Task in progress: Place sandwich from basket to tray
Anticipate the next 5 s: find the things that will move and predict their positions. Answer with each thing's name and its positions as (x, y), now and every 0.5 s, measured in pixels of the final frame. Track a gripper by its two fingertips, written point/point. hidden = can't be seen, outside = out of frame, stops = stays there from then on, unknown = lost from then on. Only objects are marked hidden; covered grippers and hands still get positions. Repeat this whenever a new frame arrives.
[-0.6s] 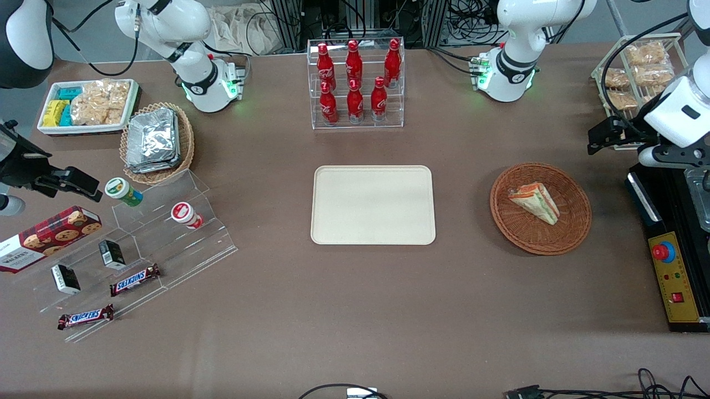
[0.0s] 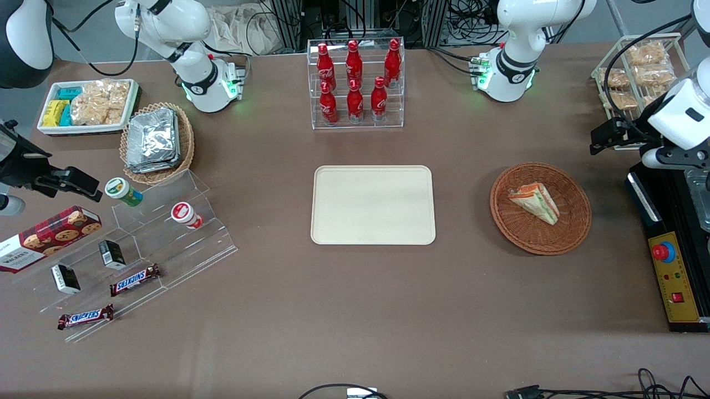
wrapped triangular sandwich: (536, 203) (536, 203) (536, 203) (536, 203) (536, 203) (536, 203) (536, 203) (537, 203) (524, 201) (503, 199) (477, 196)
gripper: (593, 151)/(639, 153) (577, 175)/(617, 171) (563, 188)/(596, 177) (550, 197)/(577, 181) (537, 199)/(560, 183) (530, 203)/(551, 186) (527, 205)/(544, 190) (533, 202)/(537, 197) (543, 193)/(547, 190) (512, 189)/(518, 187) (469, 182)/(475, 182)

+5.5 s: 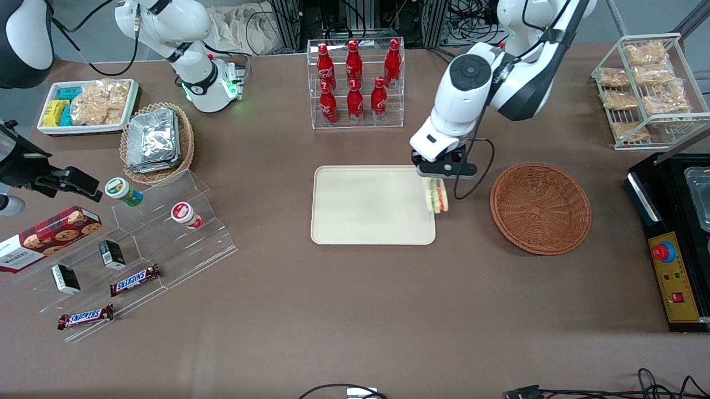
wrapped triangular sandwich: (435, 192) (417, 191) (412, 191) stops
gripper: (428, 175)/(434, 176) (412, 173)/(417, 174) (408, 176)/(413, 177) (408, 182)/(413, 183) (404, 184)/(412, 186) (395, 186)/(422, 190) (418, 209)/(450, 208) (446, 230)/(479, 222) (464, 238)/(498, 225) (493, 229)/(529, 219) (553, 201)/(594, 193)

